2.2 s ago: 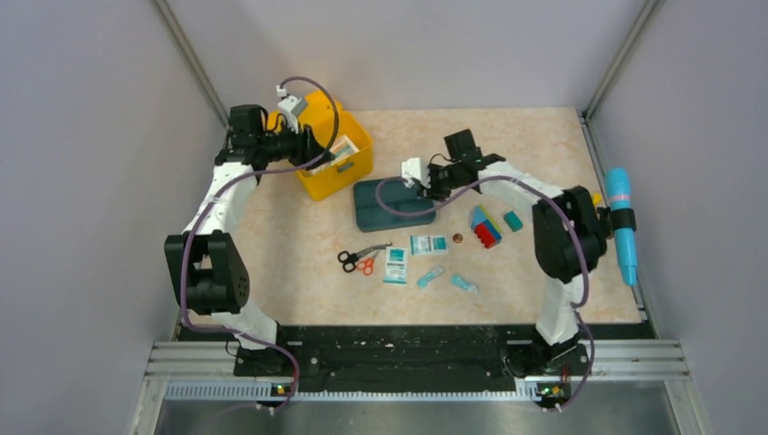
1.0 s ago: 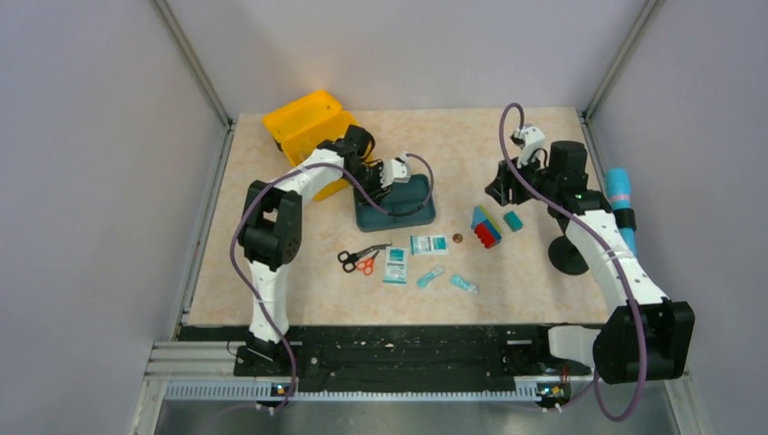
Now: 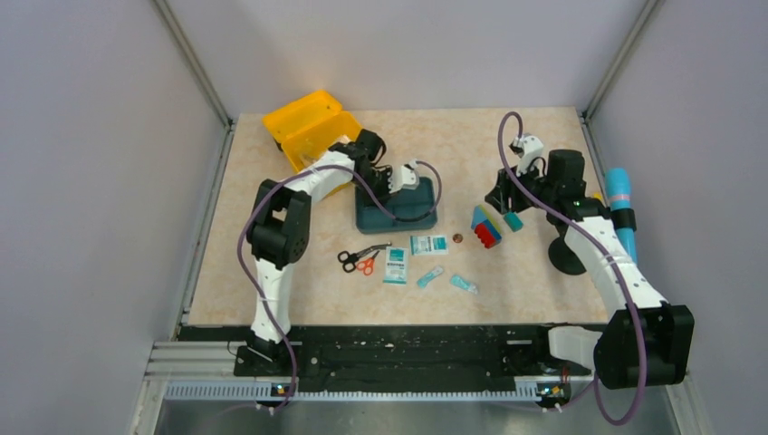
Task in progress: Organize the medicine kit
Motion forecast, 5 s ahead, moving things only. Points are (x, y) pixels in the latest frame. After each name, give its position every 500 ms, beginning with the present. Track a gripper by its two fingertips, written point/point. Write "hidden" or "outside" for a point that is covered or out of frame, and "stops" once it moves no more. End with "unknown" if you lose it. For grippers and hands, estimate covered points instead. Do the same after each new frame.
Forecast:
teal divided tray: (396, 204) (386, 125) (335, 121) (332, 136) (331, 137) (331, 137) (329, 142) (329, 145) stops
robot's left gripper: (384, 207)/(384, 207) (367, 126)/(367, 126) (320, 128)/(320, 128) (316, 137)/(316, 137) (318, 144)/(318, 144) (320, 144)/(320, 144) (314, 145)/(314, 145) (316, 154)/(316, 154) (321, 159)/(321, 159) (320, 157)/(326, 163) (305, 121)/(321, 129)
robot's right gripper: (487, 197)/(500, 191) (486, 198)/(499, 193) (484, 196)/(498, 192) (484, 197)/(498, 192) (483, 201)/(497, 197) (482, 205)/(496, 200) (482, 206)/(496, 201) (481, 207)/(496, 203) (481, 209)/(495, 204) (476, 216)/(489, 210) (450, 229)/(453, 220)

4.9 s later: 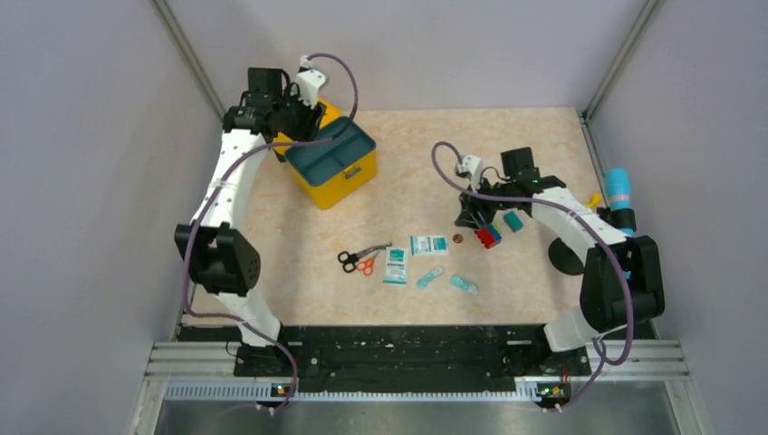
white and teal packet: (428, 245) (428, 245) (428, 243) (427, 241) (425, 240) (422, 232) (413, 201) (400, 171) (395, 164) (355, 126) (345, 134)
robot's left gripper: (304, 124)/(318, 134) (332, 178)/(344, 181) (327, 169)/(340, 172) (329, 167)/(342, 169) (330, 164)/(343, 167) (338, 169)/(350, 170) (372, 168)/(381, 169) (387, 166)/(393, 168) (391, 168)/(391, 168) (342, 128)/(342, 128) (335, 143)/(335, 143)
robot's right gripper: (456, 222)/(462, 212) (438, 249)/(437, 236) (434, 251)/(433, 240) (433, 250)/(431, 235) (430, 250)/(428, 236) (431, 245)/(430, 241) (417, 200)/(417, 196) (407, 175)/(408, 171) (405, 180)/(408, 165) (429, 187)/(443, 169) (432, 192)/(447, 175)

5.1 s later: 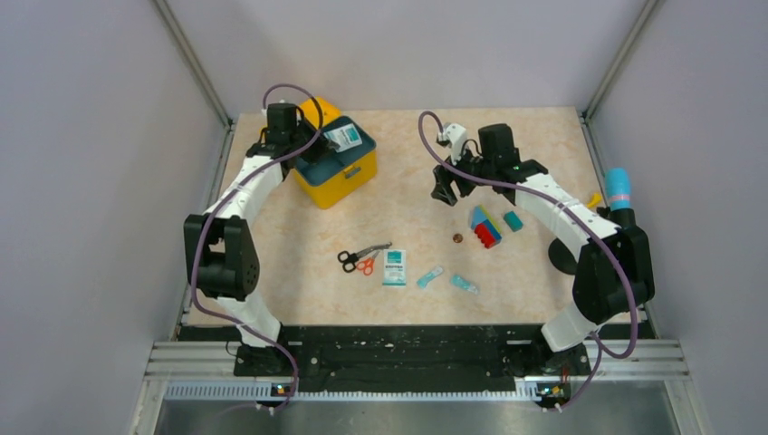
white and teal packet: (394, 268) (394, 268) (394, 268) (394, 268) (394, 268) (394, 268) (396, 267) (401, 245) (400, 166) (395, 160) (391, 158)
robot's left gripper: (337, 146)/(337, 146) (344, 156)/(344, 156) (346, 156)/(348, 151) (330, 152)/(340, 137) (318, 161)/(332, 153) (262, 171)/(277, 160) (267, 180)/(281, 168) (314, 180)/(327, 173) (359, 160)/(370, 154) (377, 151)/(383, 148) (385, 149)/(385, 149)
robot's right gripper: (434, 194)/(449, 177) (439, 199)/(454, 182) (441, 203)/(455, 185) (440, 203)/(455, 185) (413, 227)/(418, 208) (405, 268)/(393, 250) (400, 271)/(394, 265) (407, 245)/(407, 244) (405, 161)/(405, 161) (401, 156)/(402, 155) (395, 163)/(400, 157)

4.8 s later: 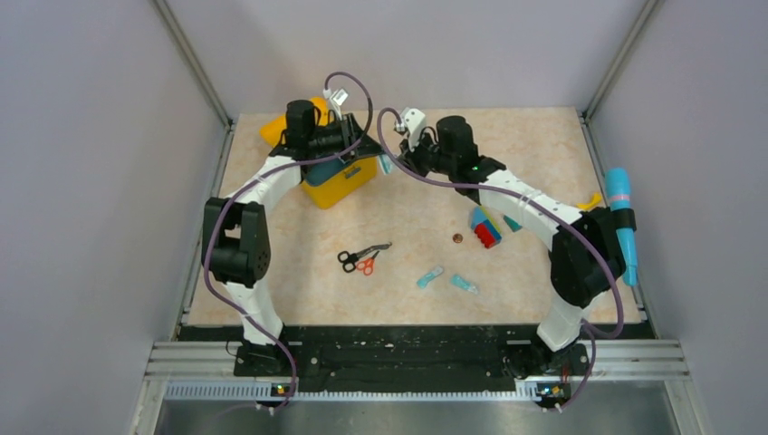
white and teal packet: (394, 161) (389, 154) (350, 137) (352, 143) stops
small light blue sachet: (430, 276) (430, 276) (430, 276) (430, 276) (430, 276) (430, 276) (430, 276) (430, 276) (429, 275) (417, 239) (397, 196)
robot's left gripper: (383, 150)/(386, 149) (376, 143)/(376, 143) (337, 131)/(337, 131) (333, 144)/(333, 144) (346, 142)/(346, 142) (331, 140)/(342, 135) (318, 122)/(331, 122) (322, 162)/(333, 161) (316, 164)/(328, 162) (346, 167)/(356, 164) (378, 162)/(381, 157)
robot's right gripper: (397, 159)/(398, 159) (400, 175)/(415, 157) (421, 185)/(437, 170) (422, 189)/(438, 174) (424, 196)/(439, 180) (425, 201)/(440, 185) (441, 242)/(447, 224) (446, 271)/(439, 256) (441, 278)/(435, 269) (426, 240)/(426, 239) (406, 177)/(406, 176)

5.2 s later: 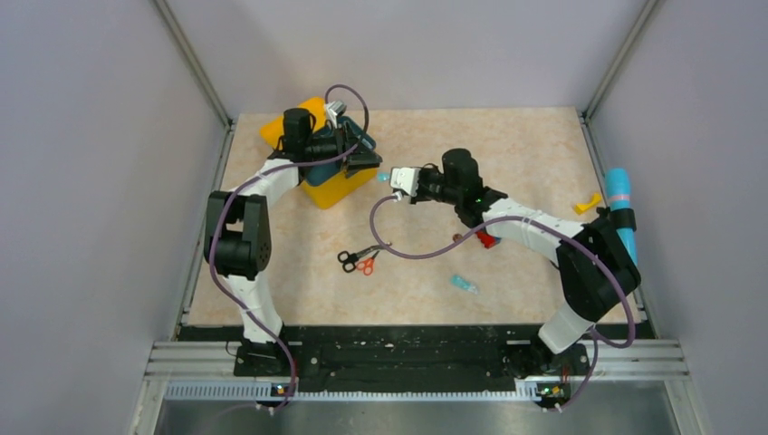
small light blue sachet: (389, 178) (382, 166) (351, 157) (325, 161) (324, 171) hidden hidden hidden hidden hidden hidden
small light blue sachet: (464, 284) (464, 284) (464, 284) (464, 284) (464, 284) (464, 284) (464, 284) (452, 256) (423, 214) (386, 179) (376, 173)
robot's left gripper: (379, 163)/(382, 158) (380, 161)/(380, 161) (339, 143)/(339, 143) (319, 160)/(319, 160) (318, 170)/(322, 171) (302, 149)/(319, 152) (302, 139)/(319, 139) (307, 145)/(323, 143) (360, 157)/(369, 167) (370, 162)/(376, 168) (377, 167)/(377, 167)
robot's right gripper: (400, 176)/(400, 176) (393, 167)/(395, 159) (430, 186)/(444, 164) (438, 221)/(452, 201) (452, 258)/(460, 240) (466, 271)/(469, 255) (471, 284)/(471, 272) (469, 282)/(469, 282) (418, 187)/(419, 187) (389, 176)/(389, 176) (385, 177)/(385, 176)

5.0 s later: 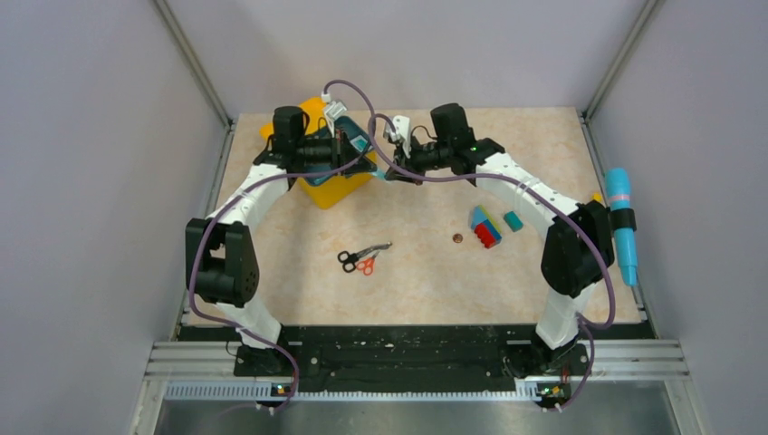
small light blue sachet: (378, 174) (344, 156) (316, 148) (324, 167) stops
small round brown tin: (457, 238) (457, 238) (457, 238) (457, 238) (457, 238) (445, 222) (431, 202) (410, 186) (367, 179) (324, 172) (324, 172)
robot's left gripper: (377, 167)/(377, 167) (354, 154)/(354, 154) (309, 142)/(309, 142) (314, 163)/(321, 157) (286, 148)/(298, 141) (281, 149)/(293, 142) (282, 151)/(294, 144) (272, 158)/(283, 150) (250, 170)/(261, 161) (260, 176)/(272, 168) (324, 218)/(331, 227)
robot's right gripper: (385, 177)/(385, 176) (393, 187)/(399, 171) (419, 192)/(429, 180) (425, 195)/(436, 182) (446, 224)/(452, 208) (454, 241)/(456, 224) (457, 240)/(457, 234) (394, 167)/(396, 161) (331, 155)/(334, 149) (327, 155)/(336, 138) (385, 201)/(386, 189)

